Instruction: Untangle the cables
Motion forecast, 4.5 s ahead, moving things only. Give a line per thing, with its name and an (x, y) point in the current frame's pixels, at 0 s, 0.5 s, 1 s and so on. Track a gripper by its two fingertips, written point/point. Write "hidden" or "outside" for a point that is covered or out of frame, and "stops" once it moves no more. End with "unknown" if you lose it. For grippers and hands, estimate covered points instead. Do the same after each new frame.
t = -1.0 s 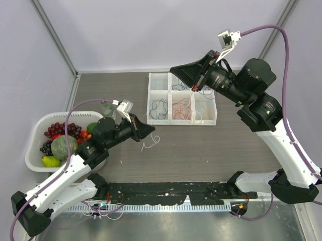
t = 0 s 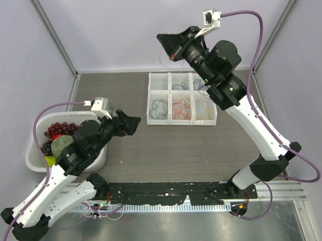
thin white cable: (168, 67) (165, 67) (164, 70) (164, 76) (162, 80) (160, 82) stops
robot's left gripper: (125, 117)/(139, 117) (120, 122)/(135, 122) (114, 124)/(130, 124) (114, 124)/(131, 125) (113, 123)/(130, 124) (111, 123)/(128, 124) (113, 123)/(130, 124) (117, 121)/(133, 122) (124, 120)/(139, 121) (136, 116)/(150, 115)
robot's right gripper: (159, 35)/(159, 35) (156, 15)/(157, 15) (155, 26)/(155, 26) (153, 36)/(154, 36) (150, 40)/(150, 40) (151, 68)/(151, 68) (159, 86)/(159, 86) (157, 83)/(163, 84) (167, 82)/(177, 84) (197, 111)/(212, 112)

